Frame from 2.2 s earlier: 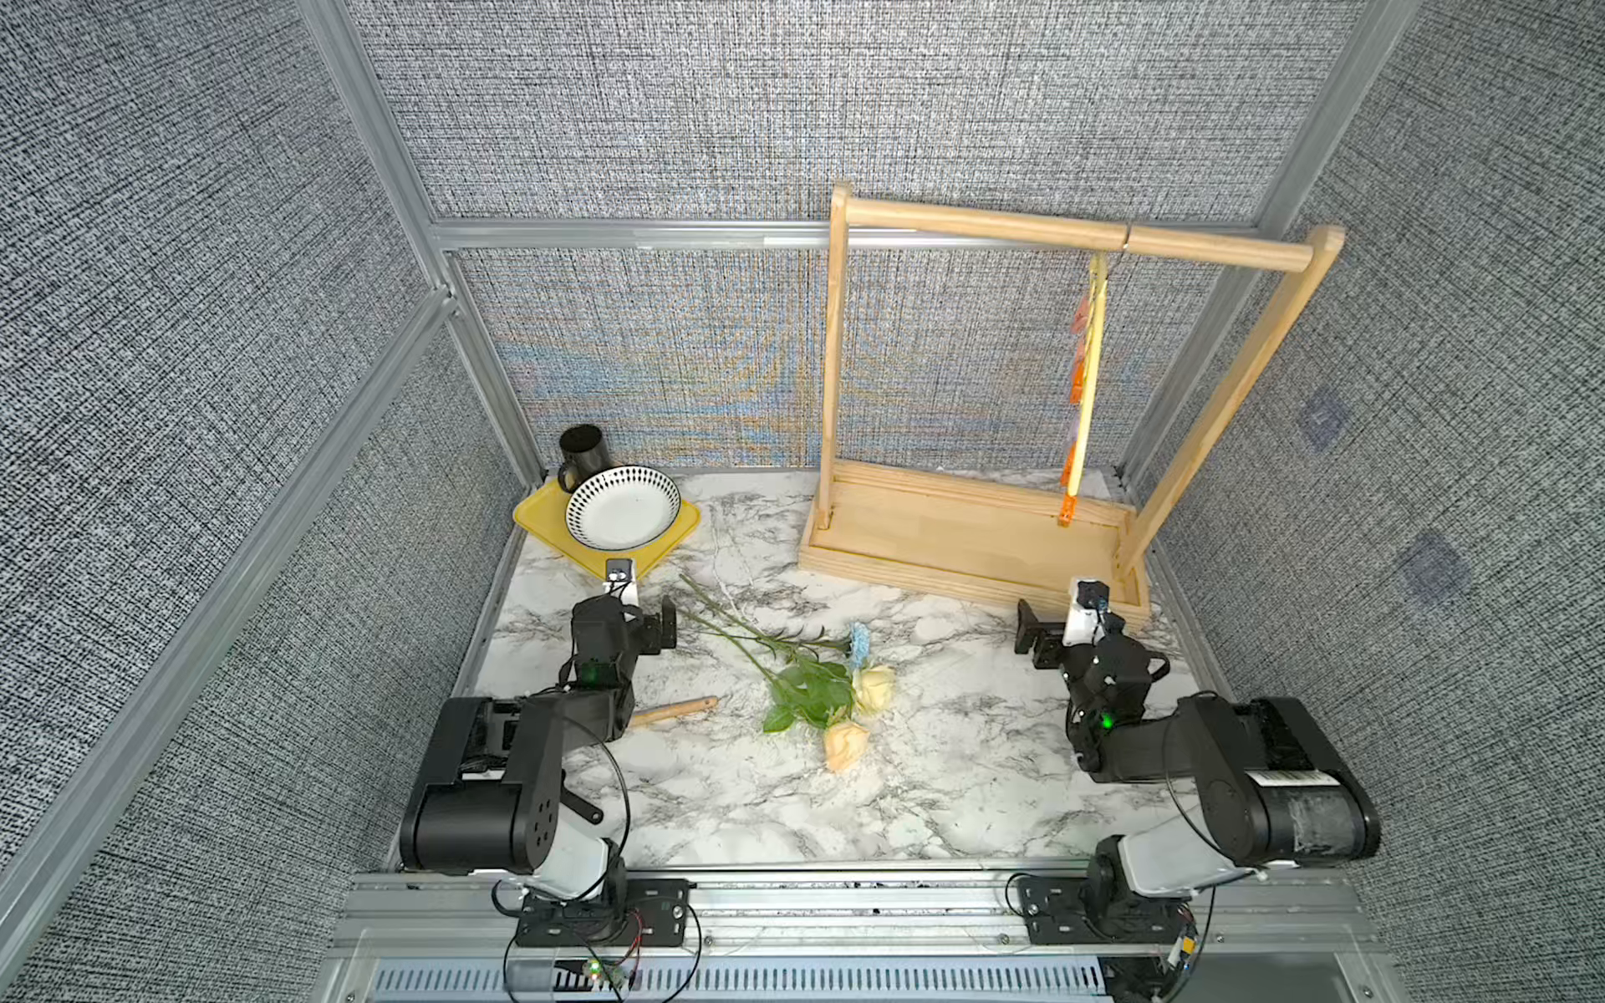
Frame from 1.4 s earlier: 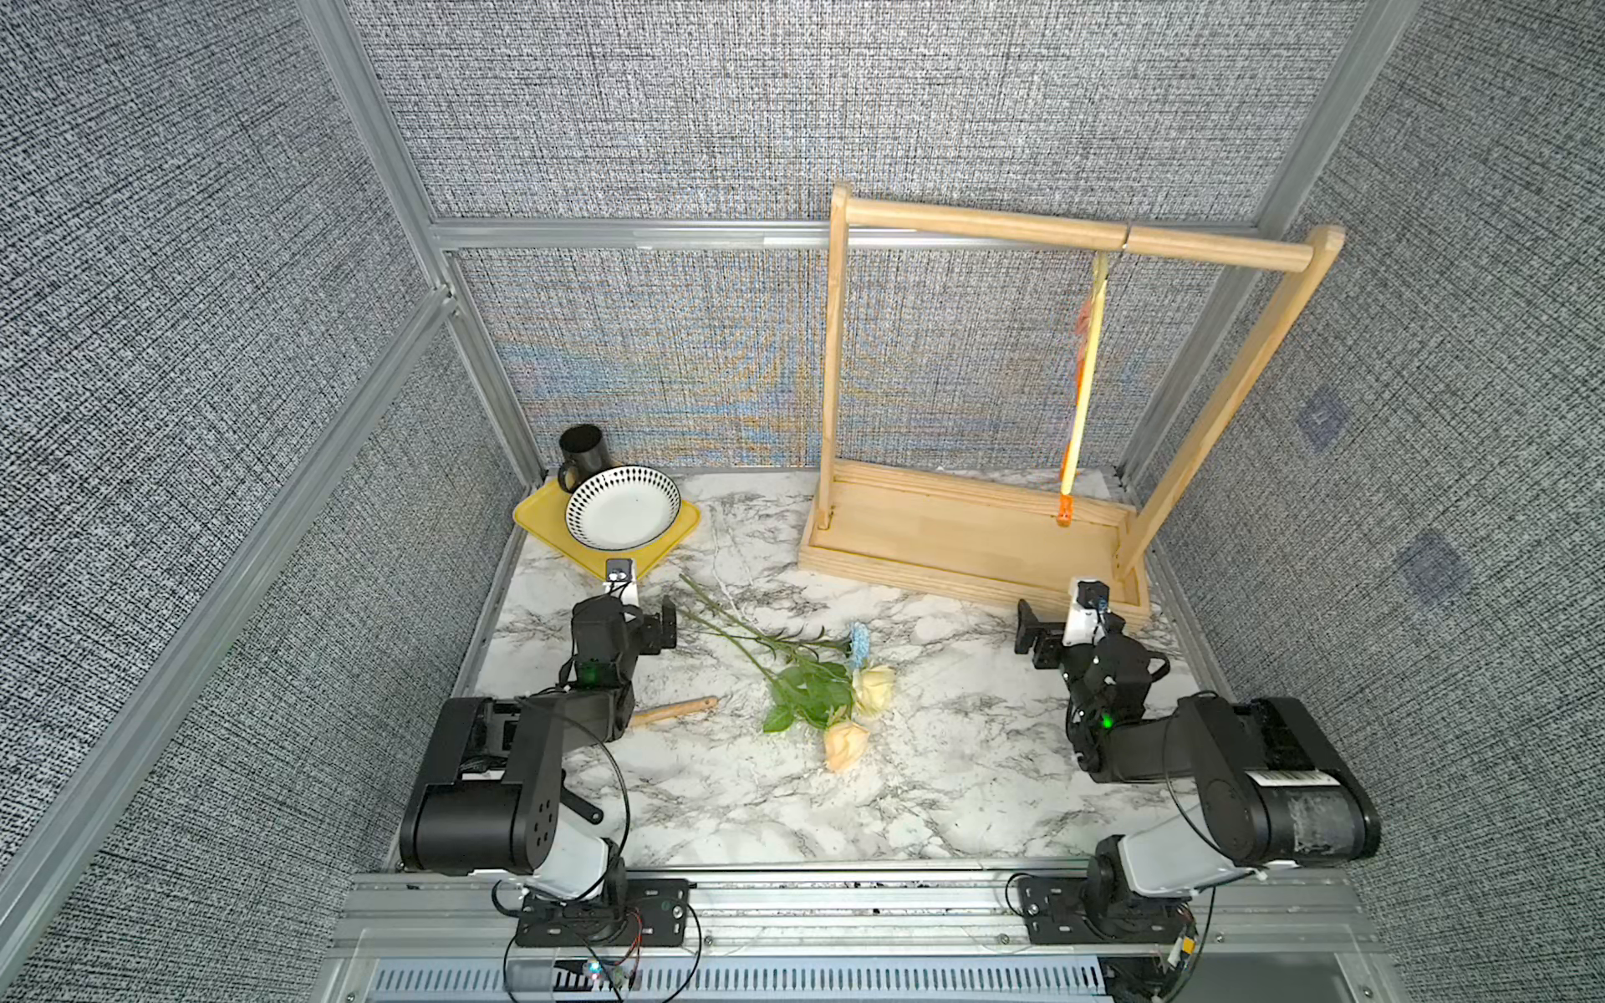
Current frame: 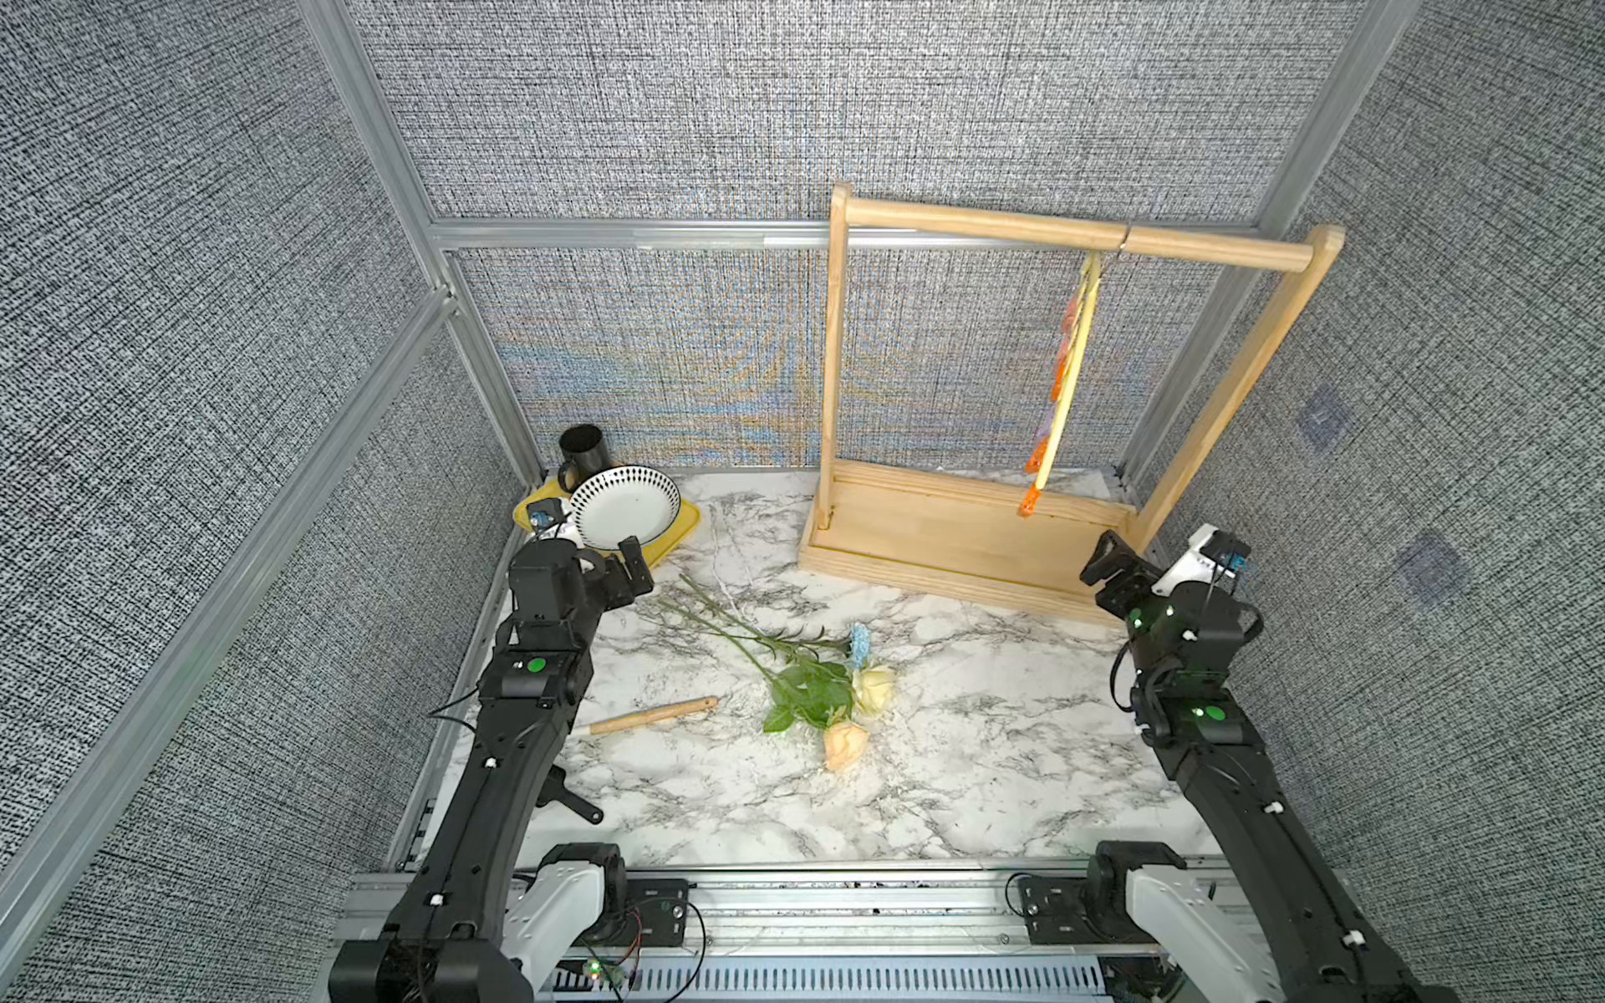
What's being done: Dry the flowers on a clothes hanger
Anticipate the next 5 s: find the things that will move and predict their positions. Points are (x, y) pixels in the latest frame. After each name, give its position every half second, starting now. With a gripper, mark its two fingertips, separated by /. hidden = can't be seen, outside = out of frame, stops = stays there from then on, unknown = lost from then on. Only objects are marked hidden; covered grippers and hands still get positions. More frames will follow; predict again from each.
robot's left gripper: (570, 561)/(637, 542) (675, 549)/(740, 563) (684, 554)/(751, 572) (676, 566)/(743, 581) (670, 571)/(738, 585) (674, 573)/(741, 582) (608, 594)/(676, 573) (585, 642)/(646, 605) (603, 650)/(662, 614) (626, 646)/(684, 613) (655, 618)/(709, 588)
robot's right gripper: (1109, 533)/(1166, 568) (1078, 502)/(1138, 514) (1036, 427)/(1083, 430) (995, 404)/(1017, 404) (941, 393)/(948, 392) (897, 388)/(904, 386) (806, 520)/(825, 504) (779, 632)/(793, 616) (811, 672)/(822, 661) (818, 677)/(826, 668) (823, 649)/(825, 647)

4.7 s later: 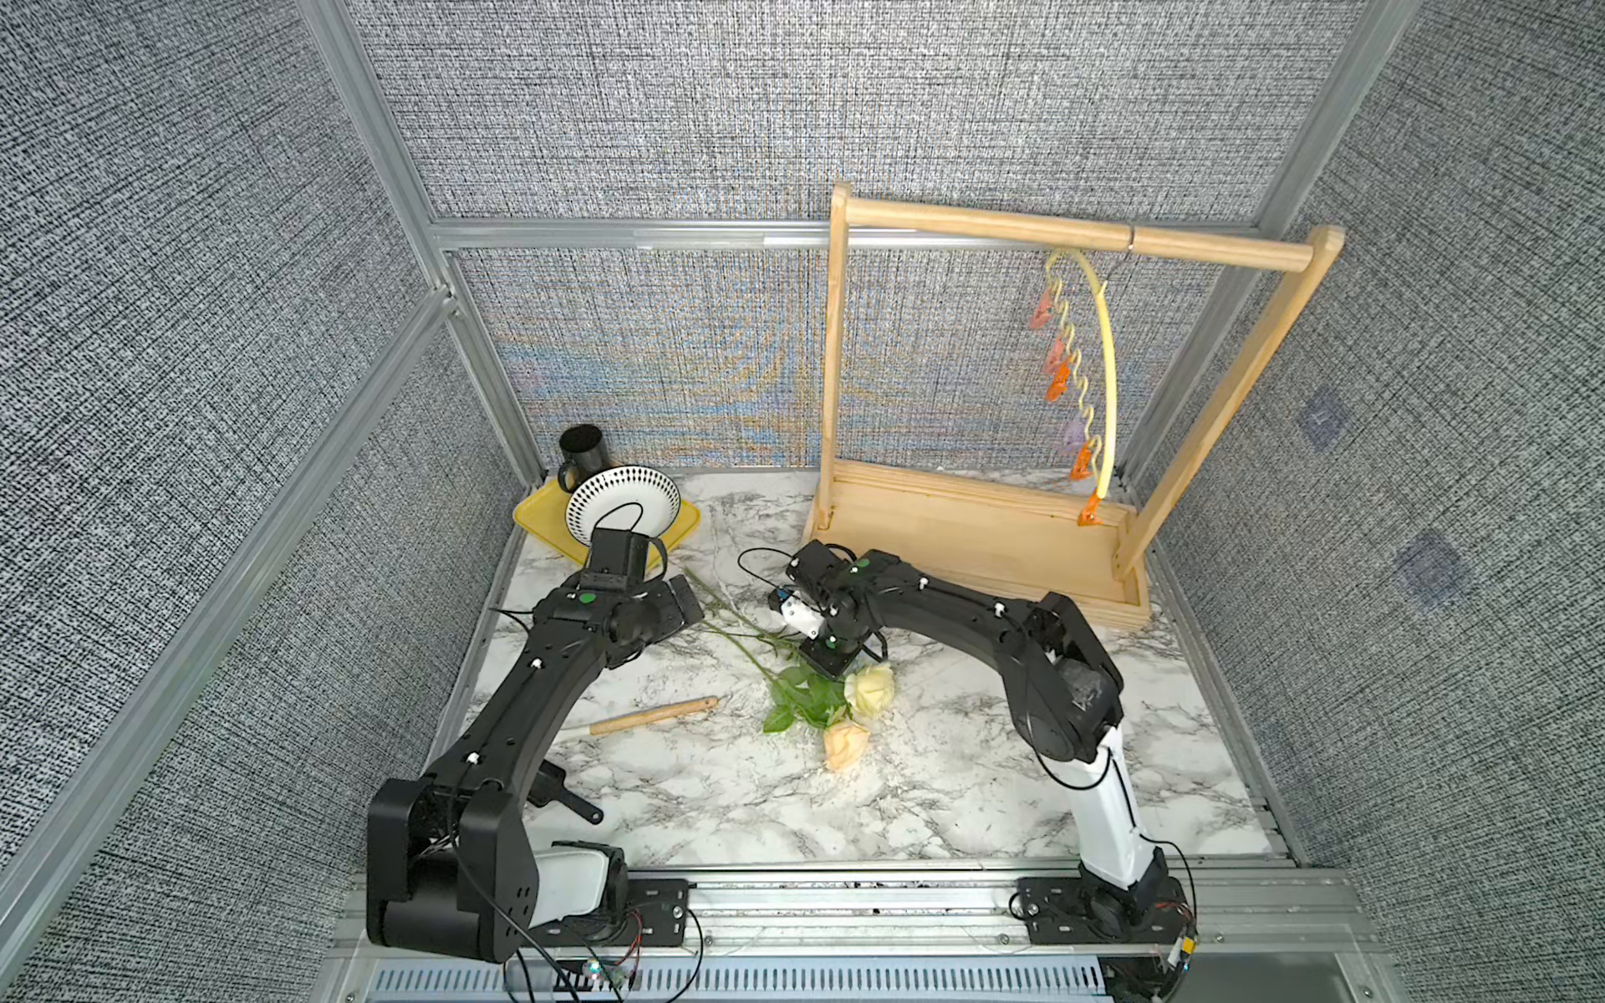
cream white rose: (812, 662) (828, 632) (833, 622) (828, 622) (828, 622) (828, 622) (812, 615) (845, 617) (858, 601) (868, 582) (833, 580)
robot's left gripper: (637, 639)/(694, 607) (674, 601)/(726, 572) (744, 577)/(773, 559) (768, 569)/(772, 567) (763, 570)/(780, 561) (772, 563)/(774, 562) (781, 549)/(783, 549) (829, 557)/(832, 558) (860, 531)/(863, 532) (855, 519)/(858, 521) (819, 522)/(822, 523)
robot's right gripper: (820, 668)/(823, 664) (828, 642)/(829, 640) (831, 623)/(832, 621) (823, 627)/(825, 625) (825, 627)/(826, 625) (824, 629)/(826, 627) (853, 625)/(868, 602) (1050, 525)/(1093, 518) (1165, 466)/(1216, 484) (1096, 518)/(1136, 520) (1089, 568)/(1138, 548)

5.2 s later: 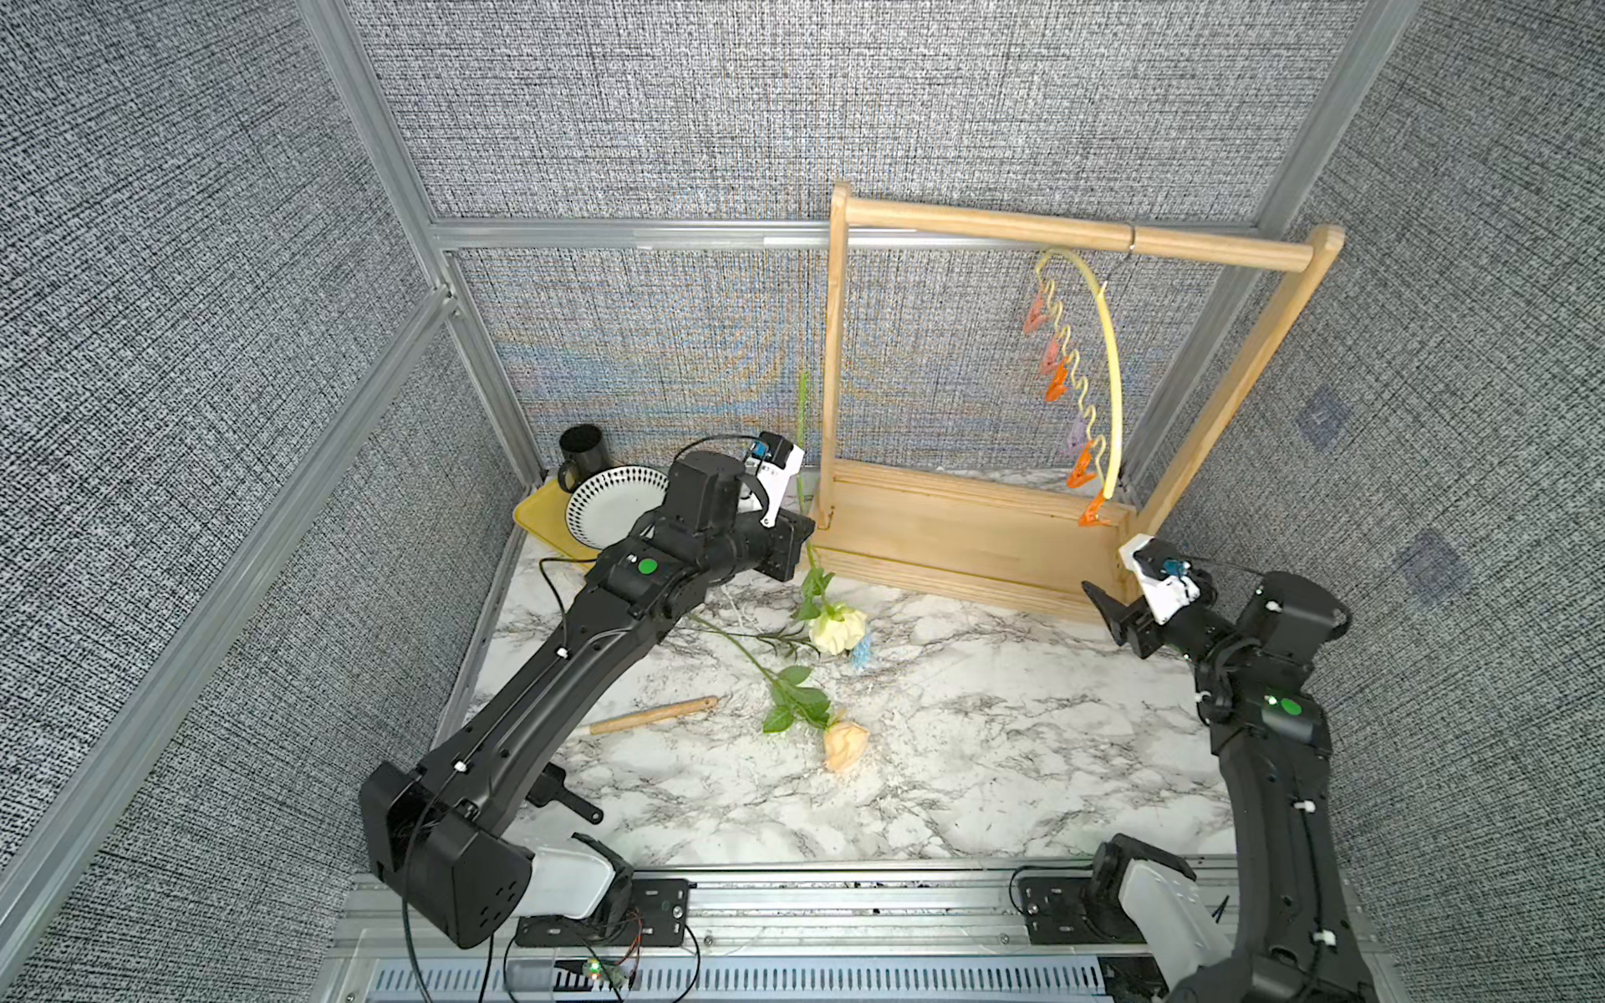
cream white rose: (820, 577) (828, 605) (837, 608) (845, 610) (848, 609) (849, 602) (849, 596) (843, 594) (845, 594) (847, 593) (857, 586)
robot's left gripper: (809, 525)/(813, 526) (818, 552)/(821, 554) (826, 555)/(829, 557) (838, 552)/(841, 553) (844, 552)/(847, 553) (849, 548)/(852, 549) (837, 534)/(840, 536) (833, 534)/(836, 535) (833, 534)/(837, 536) (835, 536)/(838, 537) (845, 519)/(848, 520)
robot's right gripper: (1084, 582)/(1124, 551) (1094, 549)/(1121, 512) (1085, 544)/(1106, 511) (1053, 542)/(1068, 509) (1041, 537)/(1057, 497) (995, 539)/(1013, 501) (950, 504)/(978, 471) (951, 485)/(976, 457) (954, 496)/(971, 468) (971, 496)/(983, 475) (970, 508)/(982, 480)

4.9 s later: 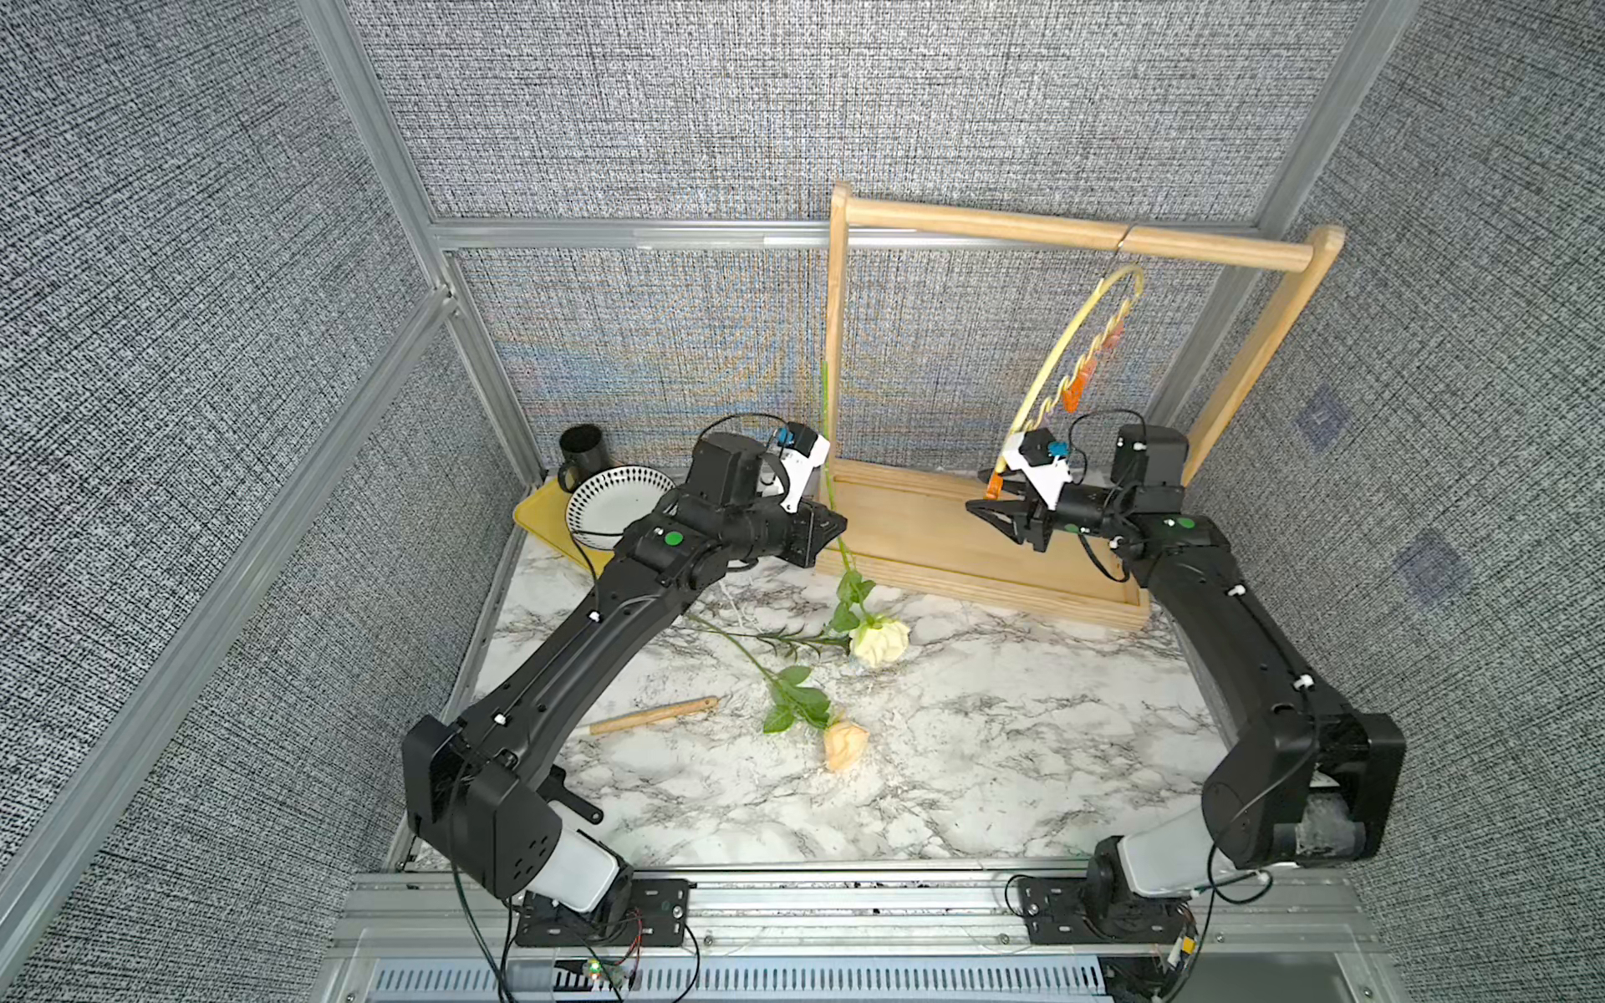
cream white rose: (855, 587) (865, 582) (868, 582) (878, 564) (922, 517) (977, 526) (996, 535) stops
robot's left gripper: (841, 523)/(845, 524) (852, 516)/(855, 517) (855, 518)/(858, 519) (865, 503)/(868, 504) (897, 462)/(900, 462) (932, 470)/(934, 469) (948, 473)/(950, 472) stops
robot's right gripper: (968, 503)/(980, 477) (1001, 522)/(1014, 494) (1023, 519)/(1034, 498) (991, 511)/(998, 493) (967, 493)/(973, 479) (965, 486)/(971, 474) stops

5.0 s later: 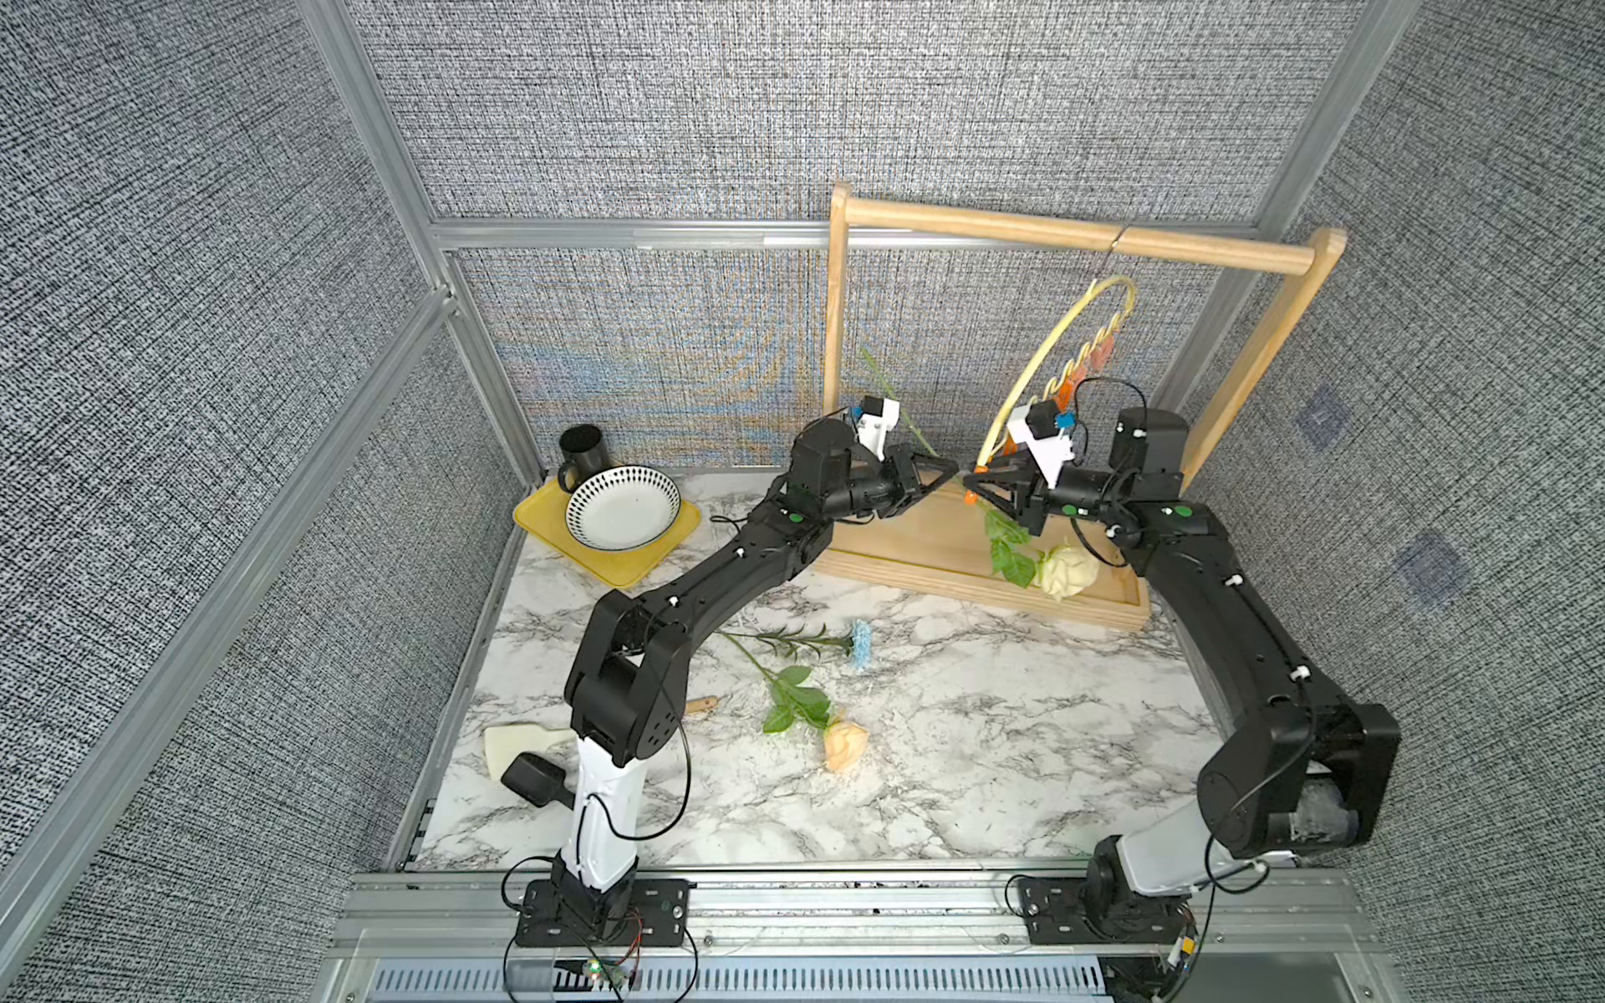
robot's left gripper: (955, 469)/(956, 467) (954, 468)/(956, 467) (950, 472)/(959, 464) (924, 473)/(961, 453) (868, 484)/(912, 474) (771, 520)/(825, 512) (637, 596)/(700, 570) (690, 650)/(732, 629) (727, 659)/(759, 644) (738, 661)/(749, 656) (732, 628)/(735, 627)
robot's right gripper: (965, 479)/(970, 469) (963, 483)/(972, 466) (963, 484)/(977, 459) (974, 499)/(993, 472) (997, 521)/(1024, 496) (1017, 550)/(1046, 525) (970, 630)/(985, 593) (903, 703)/(906, 662) (891, 688)/(897, 651) (892, 681)/(899, 647) (902, 657)/(914, 616)

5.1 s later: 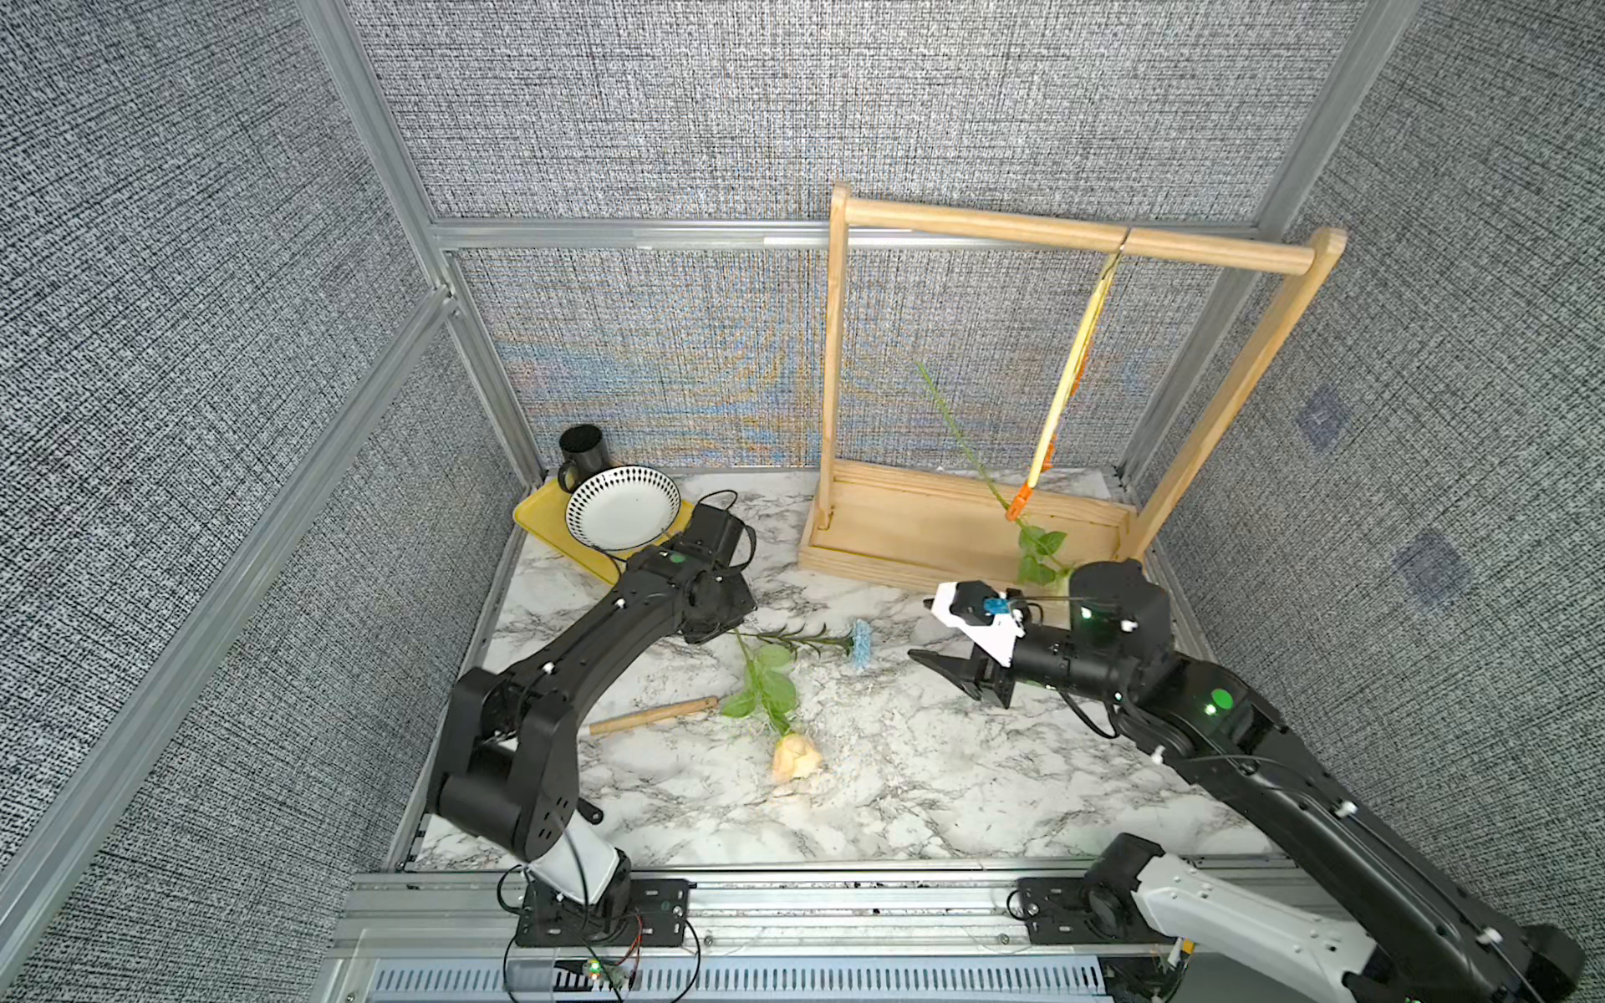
cream white rose: (1028, 532) (1036, 534) (1028, 529) (1035, 529) (1030, 527) (1024, 525) (1012, 520) (1003, 522) (994, 521) stops
peach rose: (765, 690) (775, 607) (812, 544) (844, 520) (871, 506) (892, 499) (906, 499) (919, 498) (939, 497) (963, 505) (983, 522)
robot's left gripper: (731, 619)/(734, 617) (743, 537)/(746, 536) (796, 478)/(799, 478) (834, 456)/(837, 456) (857, 442)/(860, 442) (879, 433)/(882, 433) (893, 433)/(895, 433) (898, 434)/(901, 434) (904, 428)/(906, 427) (932, 428)/(934, 428) (949, 437)/(951, 437)
robot's right gripper: (910, 650)/(925, 606) (1090, 500)/(1130, 482) (1093, 495)/(1132, 474) (1057, 481)/(1086, 449) (1044, 480)/(1061, 449) (1026, 469)/(1038, 441) (1027, 464)/(1037, 441) (1020, 458)/(1027, 443) (1003, 455)/(1008, 443) stops

